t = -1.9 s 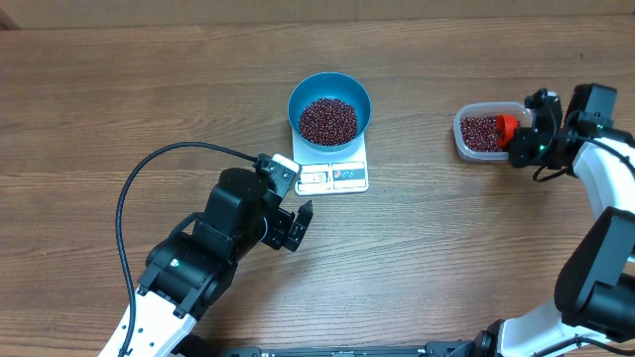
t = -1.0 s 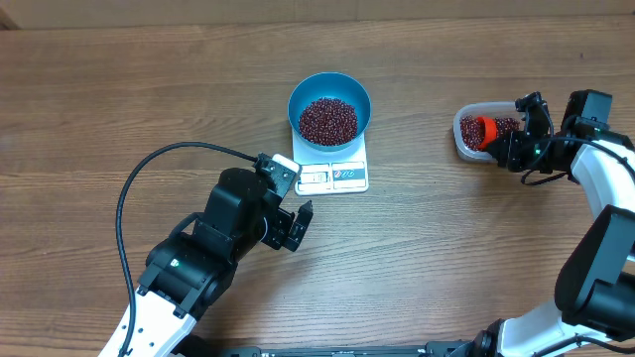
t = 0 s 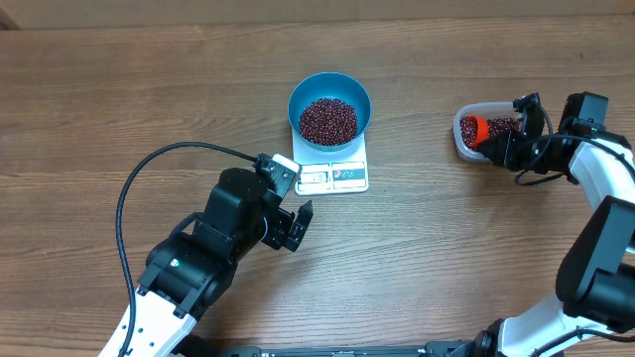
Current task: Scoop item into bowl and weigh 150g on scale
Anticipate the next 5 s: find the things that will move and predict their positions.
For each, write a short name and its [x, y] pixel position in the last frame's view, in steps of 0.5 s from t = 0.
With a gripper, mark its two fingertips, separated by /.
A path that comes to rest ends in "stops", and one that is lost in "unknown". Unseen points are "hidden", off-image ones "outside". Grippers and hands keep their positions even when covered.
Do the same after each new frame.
orange measuring scoop: [480, 133] [483, 133] [497, 132] [503, 129] [509, 126] [485, 123] [431, 122] [378, 114] [356, 89] [354, 82] [351, 83]
robot's right gripper: [482, 147]/[482, 147] [483, 145]/[483, 145] [507, 144]/[507, 144] [501, 142]/[501, 142] [522, 142]/[522, 142] [509, 139]/[509, 139] [442, 138]/[442, 138] [401, 126]/[401, 126] [378, 103]/[378, 103] [377, 98]/[377, 98] [377, 98]/[377, 98]

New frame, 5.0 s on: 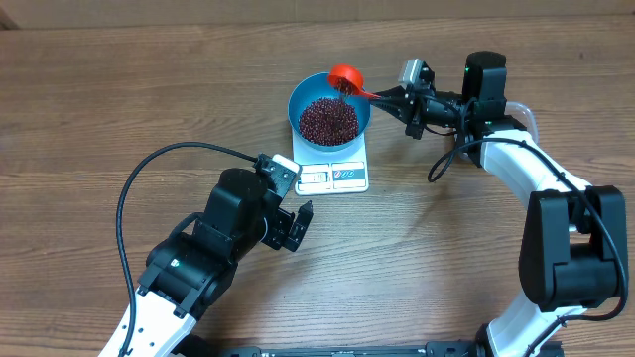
orange measuring scoop: [351, 83] [351, 84] [351, 85] [351, 84] [381, 69] [456, 73] [502, 103] [498, 120] [493, 138] [490, 137] [497, 133]
robot's right gripper: [377, 98]/[377, 98] [377, 98]/[377, 98] [377, 98]/[377, 98] [377, 99]/[377, 99] [395, 86]/[395, 86] [468, 89]/[468, 89] [516, 133]/[516, 133] [507, 146]/[507, 146] [490, 157]/[490, 157] [487, 150]/[487, 150] [497, 151]/[497, 151]

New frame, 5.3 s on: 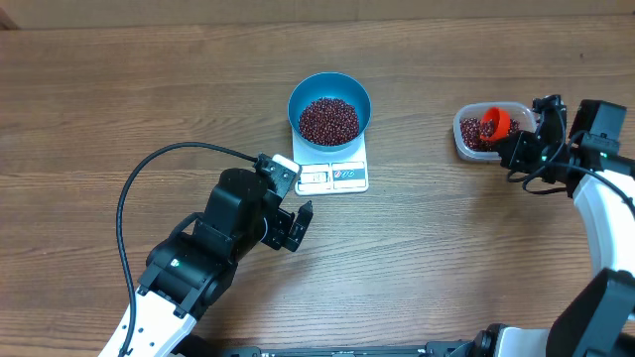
orange measuring scoop: [496, 128] [476, 117] [444, 110] [401, 99] [378, 82] [374, 71] [372, 72] [371, 74] [369, 79] [364, 81] [359, 82]
robot's right gripper: [499, 144]/[499, 144] [486, 135]/[486, 135] [465, 131]/[465, 131] [413, 120]/[413, 120] [390, 103]/[390, 103] [391, 93]/[391, 92] [389, 96]/[389, 96] [388, 98]/[388, 98] [386, 103]/[386, 103] [378, 104]/[378, 104] [376, 105]/[376, 105]

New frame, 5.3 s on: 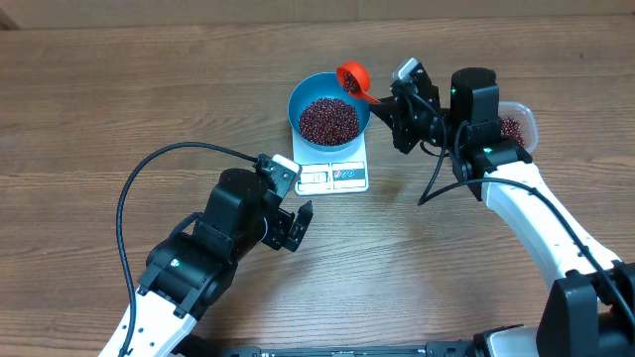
orange measuring scoop: [356, 82] [355, 84] [355, 83] [357, 82] [350, 90] [341, 105] [342, 110] [342, 114] stops
robot's right gripper: [377, 104]/[377, 104] [377, 104]/[377, 104] [377, 102]/[377, 102] [377, 103]/[377, 103] [373, 105]/[373, 105] [360, 121]/[360, 121] [357, 126]/[357, 126] [354, 122]/[356, 121] [356, 121]/[356, 121] [354, 113]/[354, 113] [353, 120]/[353, 120]

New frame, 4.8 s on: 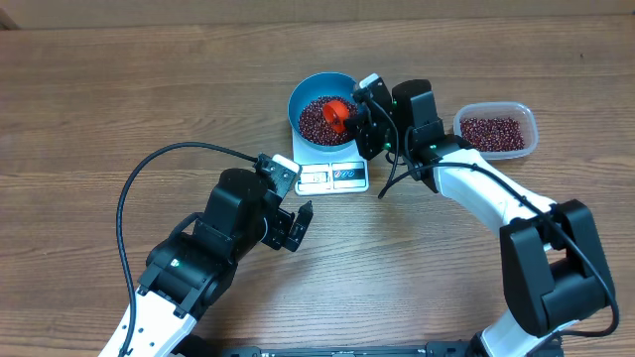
orange measuring scoop: [338, 118] [337, 108] [336, 105] [333, 114] [328, 125] [325, 127] [320, 122] [338, 110] stops
robot's right gripper: [353, 121]/[353, 121] [352, 112]/[352, 112] [352, 111]/[352, 111] [353, 121]/[354, 121] [344, 131]/[345, 131] [343, 130]/[343, 130] [341, 123]/[341, 123] [358, 112]/[358, 112] [357, 113]/[357, 113] [360, 113]/[360, 113] [354, 115]/[354, 115]

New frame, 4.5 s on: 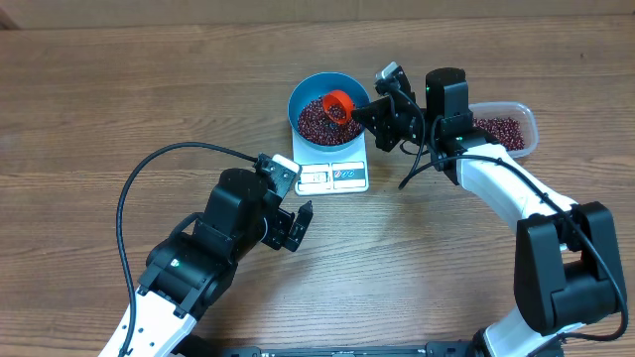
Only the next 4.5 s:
orange measuring scoop: [341, 109] [337, 111] [335, 109] [332, 110] [343, 109] [381, 96] [419, 84] [477, 92] [505, 105] hidden
robot's right gripper: [360, 112]/[360, 112] [354, 116]/[354, 116] [352, 114]/[352, 114] [351, 113]/[351, 113] [349, 115]/[349, 115] [361, 108]/[361, 108] [427, 85]/[427, 85] [505, 100]/[505, 100] [514, 113]/[514, 113] [511, 115]/[511, 115]

